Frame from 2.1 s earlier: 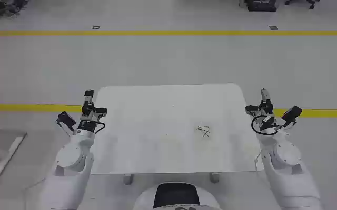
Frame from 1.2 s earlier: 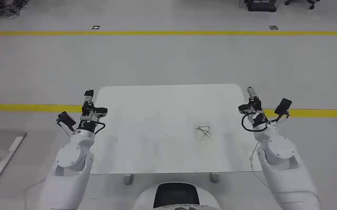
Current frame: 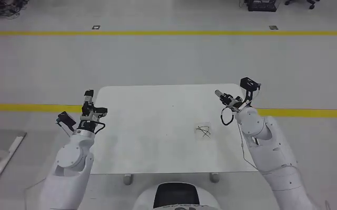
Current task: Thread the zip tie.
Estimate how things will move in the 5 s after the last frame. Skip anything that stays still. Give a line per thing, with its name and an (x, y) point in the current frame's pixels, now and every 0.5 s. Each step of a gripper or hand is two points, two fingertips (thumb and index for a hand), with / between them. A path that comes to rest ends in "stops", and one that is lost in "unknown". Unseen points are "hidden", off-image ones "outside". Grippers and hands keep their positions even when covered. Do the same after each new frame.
robot's right gripper: (214, 91)/(235, 101) (208, 96)/(233, 101) (200, 109)/(226, 110) (194, 117)/(219, 118) (192, 120)/(217, 120) (194, 129)/(218, 120) (193, 133)/(215, 123) (192, 136)/(212, 124) (193, 136)/(213, 124) (197, 135)/(209, 128) (199, 132)/(206, 128)

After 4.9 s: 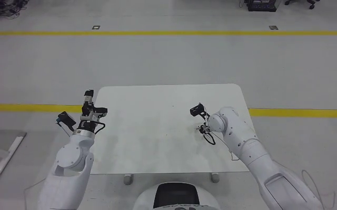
black zip tie: (203, 131) (203, 131) (203, 131) (203, 131) (203, 131) (202, 130) (204, 130) (203, 131) (200, 131) (198, 130) (196, 129)
robot's right gripper: (198, 132)/(206, 127) (199, 133)/(205, 130) (200, 133)/(204, 130) (200, 132)/(203, 131) (202, 132)/(203, 132) (202, 130)/(202, 130) (203, 129)/(203, 129) (202, 130)/(202, 130) (199, 130)/(199, 130) (195, 127)/(195, 127) (195, 126)/(195, 127)

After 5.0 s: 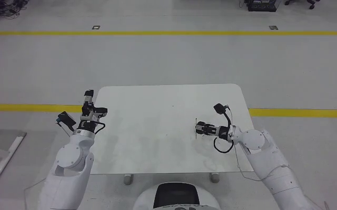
black zip tie: (196, 129) (200, 127) (201, 125) (201, 125) (201, 123) stops
robot's left gripper: (102, 109)/(89, 91) (102, 109)/(89, 91) (103, 109)/(91, 91) (129, 118)/(130, 101) (149, 128)/(156, 113) (158, 131)/(165, 116) (174, 143)/(188, 130) (178, 143)/(191, 129) (184, 143)/(193, 127) (189, 140)/(193, 124) (188, 136)/(192, 120)
robot's right gripper: (195, 126)/(195, 127) (199, 124)/(199, 124) (200, 122)/(200, 122) (201, 123)/(201, 123) (201, 121)/(201, 121) (200, 121)/(200, 122) (202, 118)/(202, 118) stops

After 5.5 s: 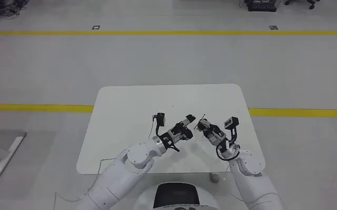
black zip tie: (199, 122) (198, 121) (197, 121) (196, 121) (195, 122) (195, 122) (195, 122) (195, 122) (194, 125) (194, 130) (193, 138)
robot's left gripper: (189, 132)/(192, 117) (188, 132)/(193, 117) (188, 131)/(193, 117) (188, 130)/(192, 118) (190, 127)/(193, 121) (191, 126)/(193, 122) (193, 126)/(193, 125) (193, 126)/(193, 126) (192, 127)/(192, 127) (190, 133)/(190, 133) (186, 145)/(186, 145)
robot's right gripper: (200, 119)/(199, 119) (199, 118)/(199, 118) (197, 118)/(197, 119) (197, 119)/(197, 119) (196, 119)/(195, 119) (196, 118)/(196, 119) (196, 119)/(196, 119) (196, 119)/(196, 119) (208, 114)/(199, 126) (211, 115)/(201, 130) (218, 131)/(208, 144)

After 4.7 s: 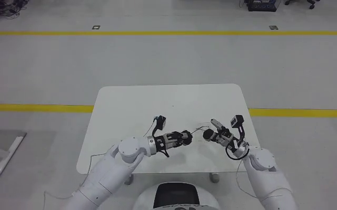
black zip tie: (194, 131) (193, 142) (193, 146) (194, 150) stops
robot's left gripper: (191, 135)/(191, 135) (187, 146)/(187, 146) (187, 150)/(187, 149) (188, 153)/(188, 153) (188, 153)/(188, 152) (188, 153)/(188, 153) (186, 153)/(186, 153) (184, 152)/(184, 152) (185, 151)/(185, 151) (185, 154)/(185, 154) (185, 155)/(185, 154)
robot's right gripper: (213, 119)/(204, 133) (214, 134)/(205, 147) (215, 134)/(206, 146) (214, 135)/(204, 147) (209, 136)/(200, 151) (205, 139)/(198, 155) (204, 140)/(198, 157) (210, 138)/(202, 155) (204, 145)/(200, 153) (203, 147)/(201, 150) (201, 148)/(200, 150)

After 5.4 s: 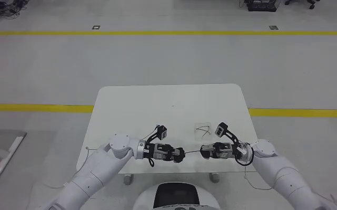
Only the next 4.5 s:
black zip tie: (192, 152) (192, 152) (192, 152) (193, 150) (193, 148) (194, 145) stops
robot's left gripper: (184, 155)/(184, 154) (184, 154)/(184, 154) (185, 154)/(185, 154) (182, 157)/(185, 147) (179, 160)/(185, 143) (192, 156)/(199, 140) (194, 156)/(200, 138) stops
robot's right gripper: (201, 148)/(200, 151) (200, 148)/(199, 151) (200, 149)/(200, 149) (203, 147)/(203, 147) (202, 145)/(202, 146) (205, 143)/(205, 143) stops

